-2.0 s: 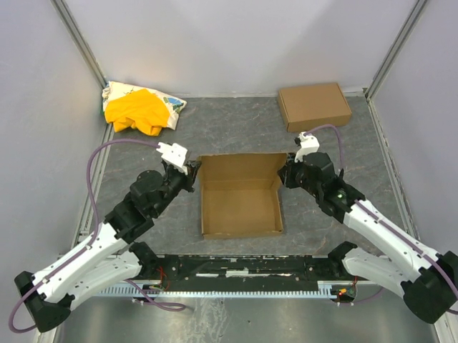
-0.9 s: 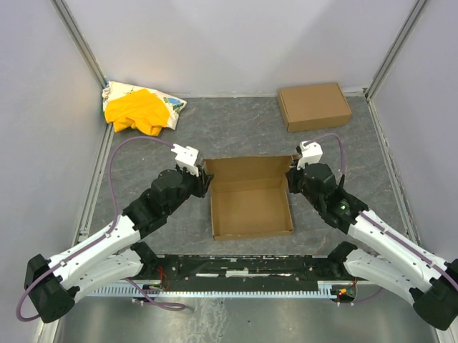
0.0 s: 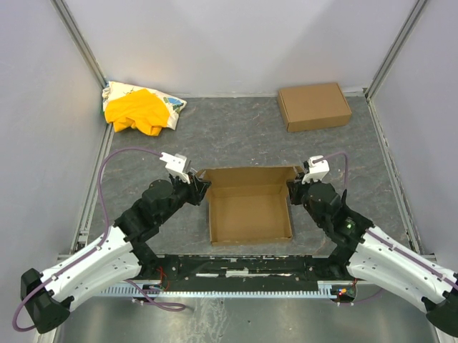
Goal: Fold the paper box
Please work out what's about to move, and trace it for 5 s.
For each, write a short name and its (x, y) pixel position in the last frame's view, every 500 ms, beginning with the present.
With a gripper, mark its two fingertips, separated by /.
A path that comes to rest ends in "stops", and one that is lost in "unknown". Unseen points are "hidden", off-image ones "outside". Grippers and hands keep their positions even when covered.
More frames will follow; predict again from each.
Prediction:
robot's left gripper: (206, 180)/(210, 182) (206, 180)/(210, 182) (206, 180)/(210, 182) (205, 183)/(210, 185) (204, 192)/(210, 194) (206, 192)/(211, 193) (204, 191)/(210, 192) (200, 198)/(206, 200) (203, 201)/(209, 203) (203, 200)/(210, 202) (195, 197)/(203, 199)
robot's right gripper: (286, 181)/(287, 181) (284, 179)/(285, 179) (283, 178)/(285, 178) (284, 183)/(285, 183) (283, 186)/(284, 186) (281, 186)/(282, 186) (279, 184)/(280, 184) (279, 190)/(280, 190) (286, 190)/(286, 190) (289, 185)/(291, 185) (277, 193)/(302, 190)

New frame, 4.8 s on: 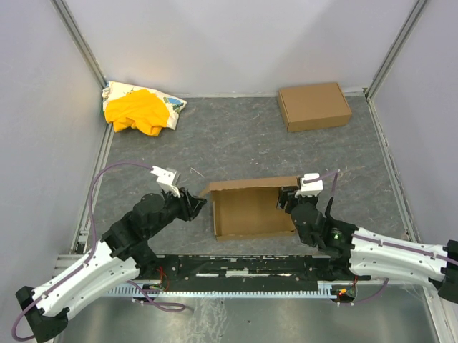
brown cardboard box: (254, 209) (255, 209) (254, 210) (253, 211) (253, 212) (253, 212) (252, 214) (253, 214) (253, 214) (251, 217) (244, 214)
robot's left gripper: (198, 197)/(206, 199) (191, 195)/(199, 196) (183, 192)/(191, 192) (181, 190)/(189, 191) (181, 189)/(189, 189) (178, 187)/(186, 187) (176, 187)/(184, 187) (178, 187)/(186, 187) (189, 190)/(198, 191) (207, 193)/(215, 195) (211, 201)/(219, 204)
robot's right gripper: (279, 187)/(299, 186) (278, 206)/(299, 197) (291, 213)/(304, 198) (295, 218)/(306, 199) (277, 165)/(301, 153) (260, 148)/(288, 138) (251, 188)/(272, 177) (254, 207)/(273, 197) (279, 210)/(304, 209) (275, 221)/(297, 220) (267, 219)/(288, 219)

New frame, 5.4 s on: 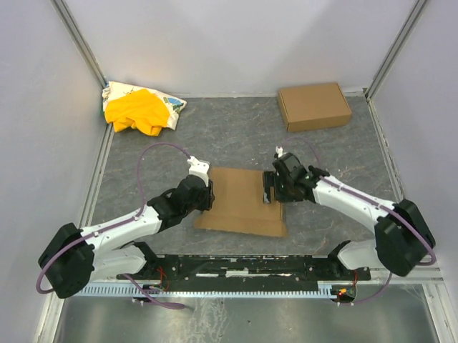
brown cardboard box: (244, 202) (245, 184) (245, 184) (247, 182) (249, 177) (249, 170) stops
robot's left gripper: (207, 195)/(215, 197) (226, 157)/(235, 158) (204, 176)/(210, 176) (206, 190)/(212, 189) (211, 183)/(218, 182) (214, 163)/(222, 163) (193, 157)/(216, 154) (186, 181)/(208, 178) (195, 180)/(216, 178) (203, 180)/(223, 179) (210, 179)/(229, 180)
robot's right gripper: (264, 199)/(286, 198) (256, 162)/(276, 163) (268, 163)/(288, 165) (264, 173)/(283, 175) (265, 175)/(284, 177) (266, 172)/(285, 175) (283, 153)/(306, 160) (278, 191)/(299, 195) (273, 187)/(293, 189) (268, 193)/(288, 191) (266, 194)/(286, 191)

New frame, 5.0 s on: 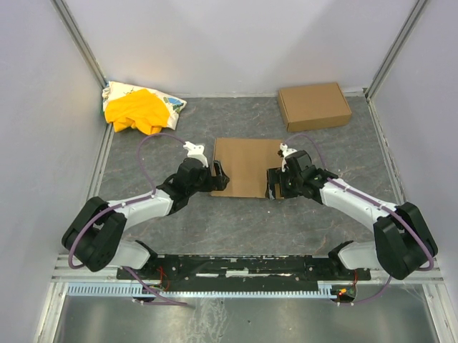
robot's left gripper: (209, 179)/(228, 179) (211, 181)/(230, 181) (211, 181)/(230, 181) (208, 182)/(228, 183) (206, 188)/(226, 189) (205, 189)/(225, 189) (210, 187)/(229, 189) (209, 188)/(228, 189) (209, 188)/(227, 189) (209, 191)/(226, 192) (206, 191)/(224, 192)

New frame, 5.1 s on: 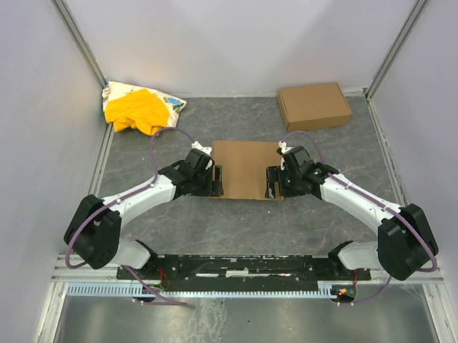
robot's left gripper: (205, 192)/(223, 193) (201, 195)/(218, 196) (201, 188)/(217, 189) (200, 186)/(213, 186) (211, 188)/(213, 188) (212, 192)/(213, 192) (213, 185)/(214, 185) (218, 182)/(220, 182) (245, 219)/(248, 220) (253, 215)/(255, 216) (252, 206)/(261, 210)
robot's right gripper: (266, 195)/(286, 193) (270, 199)/(286, 197) (272, 198)/(286, 197) (276, 166)/(280, 166) (248, 123)/(249, 123) (249, 133)/(250, 133) (252, 147)/(252, 147) (260, 151)/(261, 151) (282, 166)/(283, 165) (281, 171)/(281, 171) (267, 153)/(268, 153)

